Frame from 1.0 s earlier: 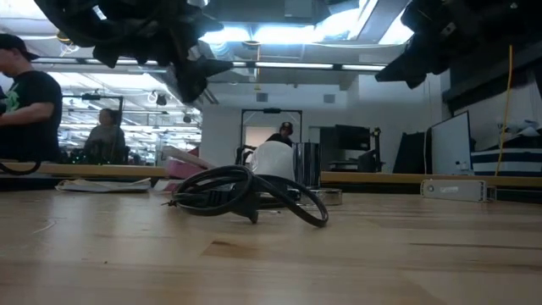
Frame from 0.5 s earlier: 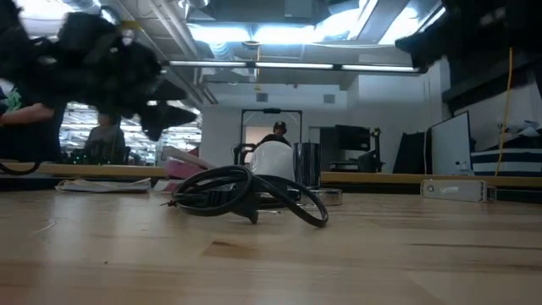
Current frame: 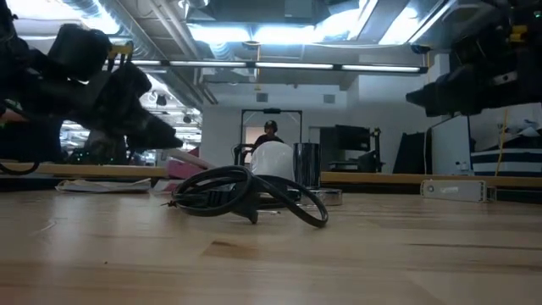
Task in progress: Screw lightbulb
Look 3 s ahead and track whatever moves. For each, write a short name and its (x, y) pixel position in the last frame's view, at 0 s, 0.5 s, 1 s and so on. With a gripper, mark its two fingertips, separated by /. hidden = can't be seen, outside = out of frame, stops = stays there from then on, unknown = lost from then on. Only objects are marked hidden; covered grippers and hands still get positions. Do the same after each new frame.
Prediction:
robot's left gripper: (184, 142)/(176, 130) (156, 186)/(149, 177) (148, 174)/(139, 164) (152, 112)/(140, 96) (151, 70)/(137, 50) (150, 79)/(137, 59) (150, 79)/(137, 59)
robot's right gripper: (411, 82)/(411, 82) (416, 109)/(416, 109) (426, 100)/(426, 100) (434, 69)/(434, 69) (437, 55)/(437, 55) stops

